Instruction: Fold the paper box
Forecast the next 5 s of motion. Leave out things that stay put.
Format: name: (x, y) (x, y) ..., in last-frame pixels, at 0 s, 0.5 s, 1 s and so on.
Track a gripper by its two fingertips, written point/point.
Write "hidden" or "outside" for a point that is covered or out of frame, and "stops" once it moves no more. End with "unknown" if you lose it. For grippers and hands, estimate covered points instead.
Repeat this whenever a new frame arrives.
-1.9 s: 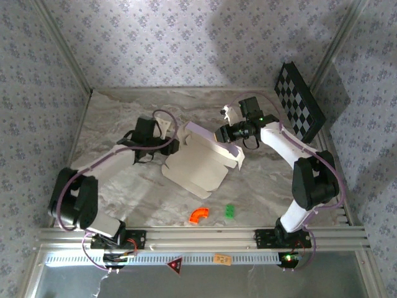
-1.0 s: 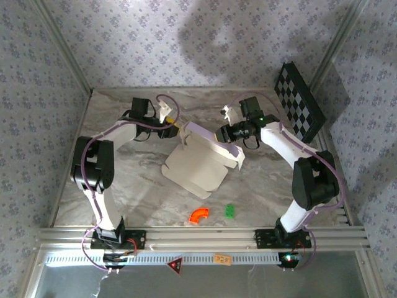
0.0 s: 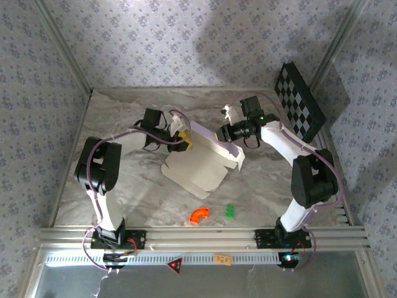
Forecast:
robot's left gripper: (189, 139)/(191, 144) (187, 141)/(190, 146) (176, 130)/(184, 138) (188, 126)/(193, 136) (190, 131)/(194, 140) (188, 137)/(193, 148) (188, 139)/(192, 147) (189, 140)/(191, 143) (191, 139)/(192, 140) (191, 137)/(192, 137) (190, 135)/(192, 136)

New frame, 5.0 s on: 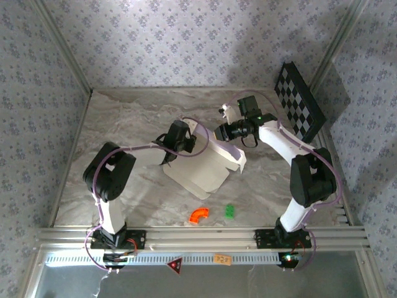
lavender paper box: (202, 160) (201, 159) (200, 159) (201, 158) (202, 155) (202, 152) (202, 150) stops
robot's left gripper: (190, 135)/(192, 136) (187, 137)/(192, 139) (185, 125)/(192, 128) (191, 126)/(192, 126) (187, 124)/(188, 125) (172, 128)/(180, 129) (164, 127)/(176, 128) (167, 120)/(178, 117) (174, 124)/(182, 121) (175, 124)/(182, 121) (169, 132)/(177, 129)
robot's right gripper: (214, 135)/(217, 134) (212, 136)/(215, 135) (212, 136)/(214, 135) (213, 135)/(215, 134) (214, 132)/(220, 129) (222, 128)/(230, 125) (225, 129)/(234, 128) (224, 123)/(232, 125) (221, 124)/(229, 126) (218, 124)/(223, 127) (208, 117)/(215, 120)

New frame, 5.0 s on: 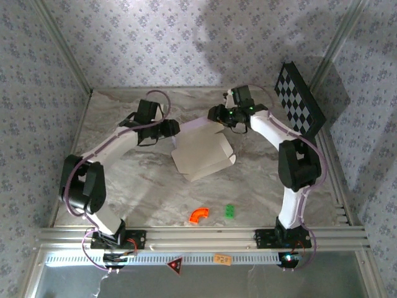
lavender paper box: (200, 148) (190, 157) (190, 155) (190, 155) (190, 157) (192, 160) (193, 162) stops
robot's left gripper: (169, 132)/(177, 129) (159, 143)/(171, 141) (167, 118)/(181, 125) (176, 130)/(184, 136) (174, 138)/(183, 142) (174, 140)/(182, 144) (173, 144)/(181, 147) (173, 147)/(182, 149) stops
robot's right gripper: (208, 117)/(214, 120) (198, 120)/(205, 122) (199, 121)/(207, 123) (217, 120)/(225, 123) (220, 133)/(228, 135) (217, 131)/(225, 134) (210, 136)/(218, 138) (203, 137)/(210, 139) (199, 141)/(205, 143) (194, 140)/(199, 142) (192, 141)/(198, 143)

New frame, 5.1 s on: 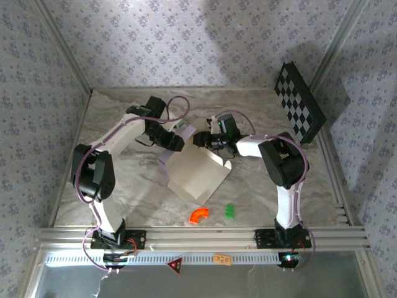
robot's right gripper: (192, 141)/(198, 143) (190, 142)/(197, 143) (190, 143)/(197, 143) (189, 144)/(196, 143) (188, 143)/(193, 144) (206, 133)/(213, 133) (201, 123)/(208, 122) (201, 130)/(203, 129) (201, 130)/(202, 130) (206, 131)/(206, 131) (207, 132)/(207, 132)

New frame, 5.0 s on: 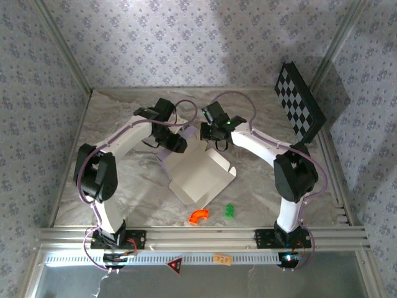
lavender paper box: (196, 166) (197, 165) (196, 166) (196, 163) (193, 145) (197, 121) (198, 119) (198, 120) (198, 122) (197, 128) (197, 130)
robot's left gripper: (175, 147)/(182, 150) (174, 146)/(182, 150) (172, 148)/(180, 151) (166, 143)/(179, 148) (179, 140)/(190, 144) (195, 154)/(199, 154) (189, 130)/(193, 130) (196, 146)/(198, 146) (200, 150)/(201, 150) (209, 155)/(211, 154) (213, 154)/(215, 153)
robot's right gripper: (207, 132)/(208, 132) (210, 129)/(210, 129) (205, 133)/(206, 133) (211, 134)/(211, 134) (227, 130)/(228, 130) (228, 130)/(228, 130) (227, 132)/(228, 132) (229, 131)/(230, 131) (228, 133)/(228, 133) stops

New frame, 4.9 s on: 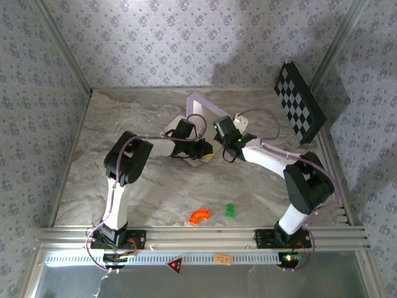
lavender paper box: (197, 130) (196, 133) (194, 136) (187, 143) (185, 149) (189, 153) (196, 154) stops
robot's left gripper: (212, 154)/(214, 153) (216, 154)/(218, 153) (206, 149)/(208, 147) (185, 125)/(191, 123) (159, 122)/(171, 120) (168, 142)/(176, 140) (172, 144)/(179, 141) (178, 144)/(184, 141) (170, 138)/(179, 133) (177, 126)/(190, 120) (180, 129)/(196, 124)
robot's right gripper: (227, 134)/(227, 134) (225, 135)/(225, 135) (222, 136)/(222, 136) (213, 133)/(213, 133) (202, 126)/(203, 126) (197, 126)/(197, 126) (195, 130)/(195, 130) (197, 133)/(197, 133) (197, 135)/(198, 135) stops

